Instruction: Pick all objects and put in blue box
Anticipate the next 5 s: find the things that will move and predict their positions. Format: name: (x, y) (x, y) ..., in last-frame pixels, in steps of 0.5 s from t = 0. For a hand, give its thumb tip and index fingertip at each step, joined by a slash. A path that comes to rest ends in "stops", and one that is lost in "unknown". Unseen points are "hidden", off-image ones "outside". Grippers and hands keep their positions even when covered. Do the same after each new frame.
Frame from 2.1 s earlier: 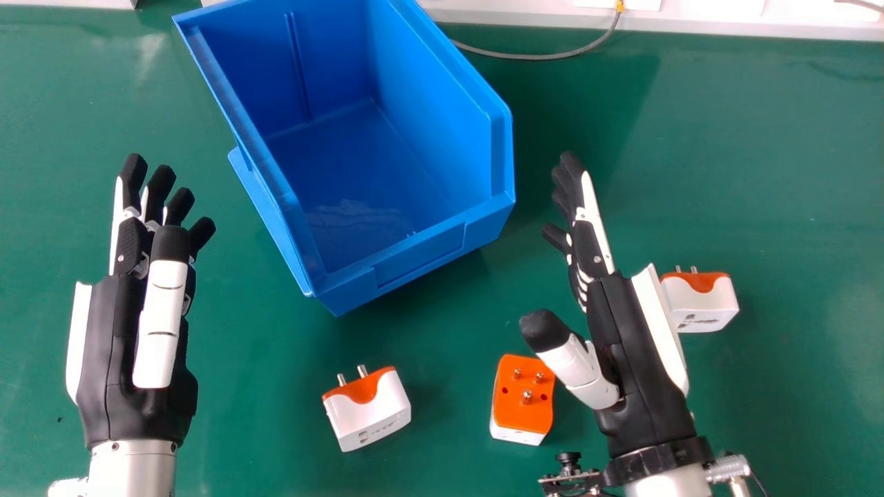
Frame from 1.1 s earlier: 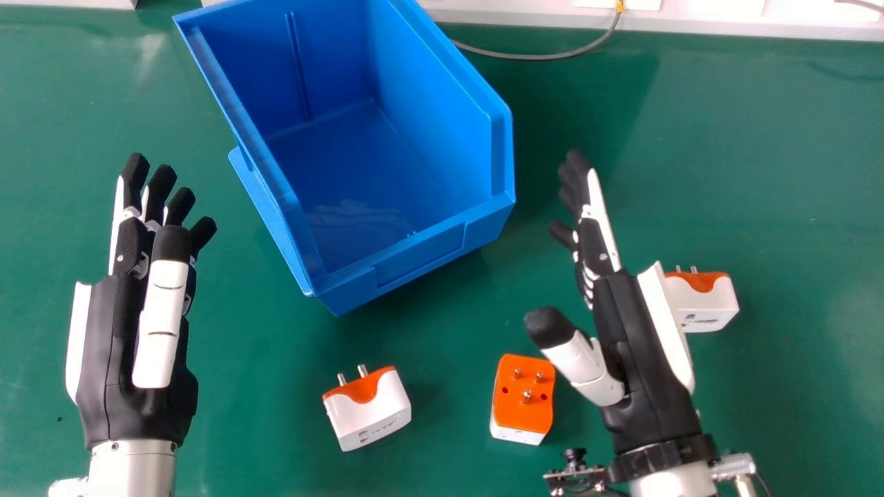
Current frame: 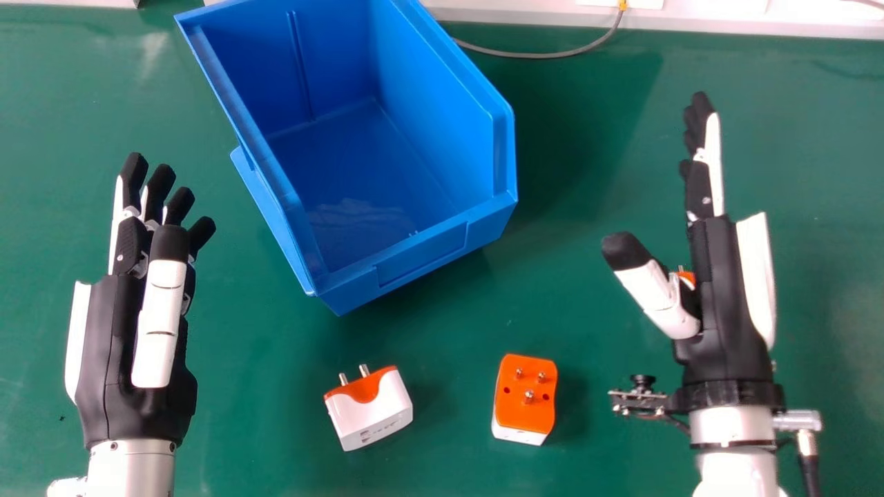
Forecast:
right robot hand: (610, 246)/(700, 97) (577, 286)/(696, 156) (583, 319)/(689, 208) (603, 343)/(701, 215) (620, 367)/(703, 225) (633, 384)/(699, 244) (660, 377)/(702, 242) (668, 373)/(693, 239) (670, 369)/(684, 239) (672, 366)/(675, 240) (682, 354)/(683, 250)

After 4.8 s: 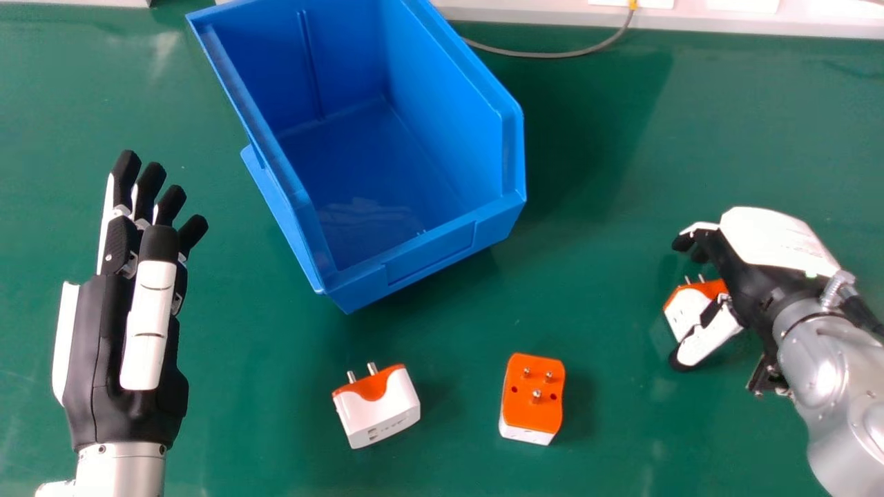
white and orange plug adapter: (702, 308) (715, 310) (712, 306) (706, 308) (646, 289) (626, 255) (616, 242) (606, 215) (520, 268) (531, 281) (535, 289)
left robot hand: (160, 232)/(128, 155) (162, 232)/(129, 155) (165, 232)/(132, 155) (167, 232)/(135, 155) (167, 232)/(135, 155) (167, 232)/(134, 157) (164, 232)/(133, 157) (166, 232)/(133, 157) (178, 233)/(144, 158) (184, 233)/(148, 161) (186, 236)/(149, 164)
right robot hand: (677, 360)/(678, 244) (688, 348)/(689, 257) (691, 346)/(696, 266) (689, 344)/(695, 272) (634, 320)/(645, 254) (617, 289)/(637, 214) (606, 277)/(627, 200) (591, 253)/(623, 173) (504, 305)/(531, 222) (471, 307)/(494, 223) (485, 301)/(509, 219)

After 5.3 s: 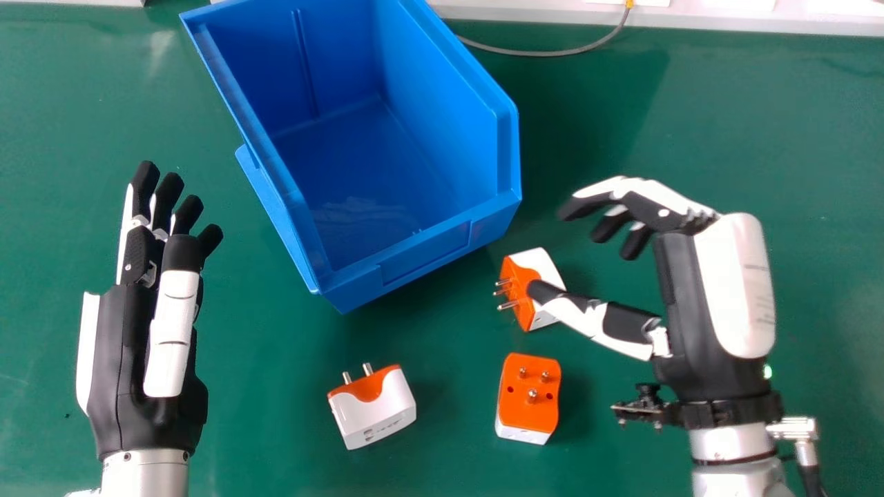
white and orange plug adapter: (532, 289) (532, 289) (532, 289) (532, 289) (532, 289) (511, 287) (511, 297) stops
orange-faced white plug adapter: (529, 399) (529, 399) (529, 399) (529, 399) (529, 399) (529, 399) (527, 409) (526, 417) stops
right robot hand: (535, 290)/(565, 213) (528, 326)/(552, 241) (507, 396)/(517, 277) (489, 429)/(508, 273) (466, 451)/(492, 275) (449, 474)/(464, 283) (464, 488)/(468, 317) (476, 496)/(470, 343) (492, 496)/(472, 359) (519, 496)/(474, 371) (544, 496)/(478, 381)

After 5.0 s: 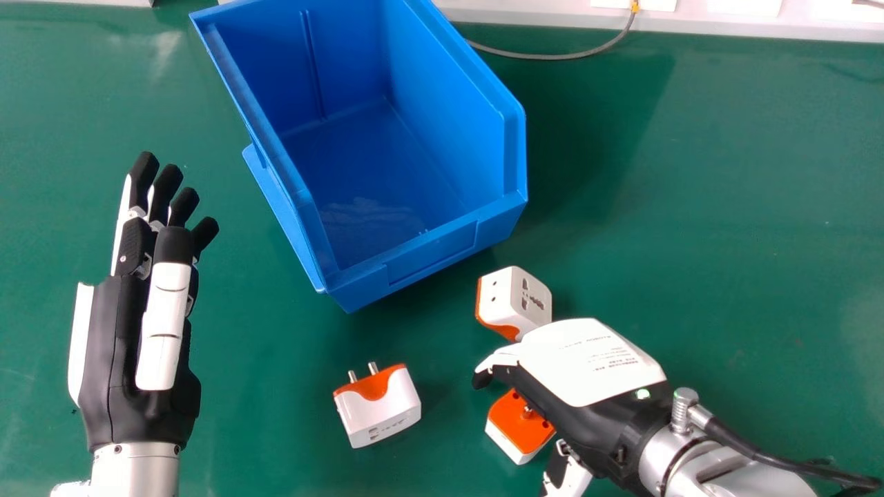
orange-faced white plug adapter: (525, 418) (525, 418) (525, 418) (518, 423) (509, 428) (500, 434) (481, 398) (470, 366) (468, 344) (475, 315) (482, 287)
right robot hand: (544, 496)/(478, 381) (540, 493)/(490, 372) (522, 478)/(489, 364) (515, 475)/(489, 372) (511, 476)/(490, 382) (506, 476)/(491, 393) (485, 441)/(477, 353) (469, 409)/(470, 323) (464, 387)/(470, 303) (470, 360)/(480, 276) (475, 333)/(491, 250)

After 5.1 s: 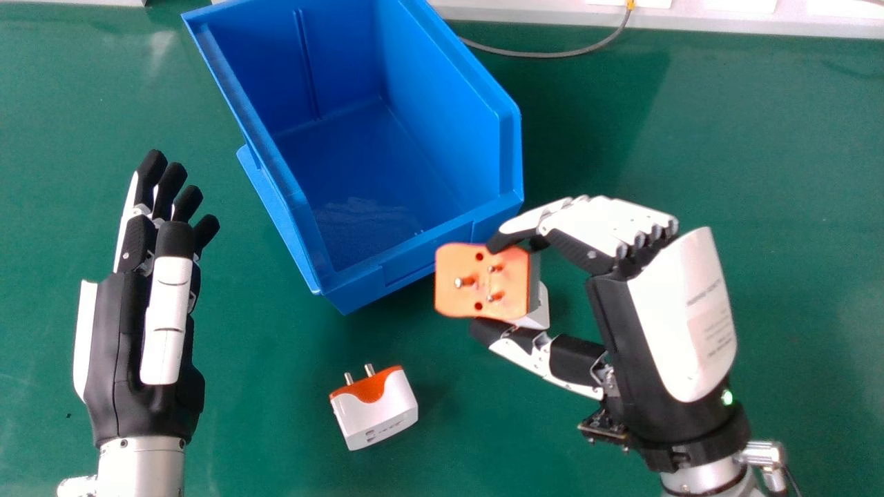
white and orange plug adapter: (511, 302) (511, 302) (522, 268) (541, 253) stops
orange-faced white plug adapter: (483, 282) (507, 262) (418, 494) hidden hidden hidden hidden hidden hidden hidden hidden
white and orange plug adapter: (373, 407) (373, 407) (355, 411) stops
left robot hand: (175, 228)/(156, 155) (199, 228)/(177, 153) (206, 228)/(185, 153) (210, 235)/(188, 160) (211, 234)/(188, 159) (211, 232)/(188, 157) (211, 231)/(188, 153) (202, 232)/(178, 155) (198, 233)/(175, 157) stops
right robot hand: (477, 327)/(493, 244) (478, 308)/(500, 221) (442, 213)/(464, 119) (403, 182)/(413, 84) (410, 182)/(421, 88) (459, 188)/(488, 98) (535, 197)/(594, 110) (546, 236)/(593, 166) (521, 275)/(574, 175) (497, 315)/(555, 184) (492, 313)/(577, 159)

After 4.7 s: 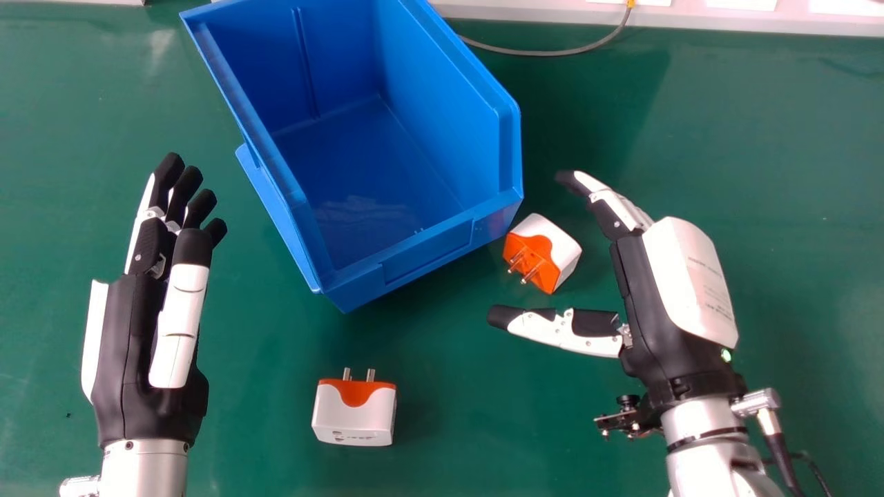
right robot hand: (493, 316)/(561, 177) (494, 320)/(578, 167) (500, 341)/(580, 193) (501, 333)/(565, 197) (498, 322)/(556, 190) (514, 318)/(556, 193) (527, 315)/(555, 201) (531, 324)/(551, 216) (530, 334)/(547, 219) (523, 331)/(546, 216) (513, 325)/(547, 215)

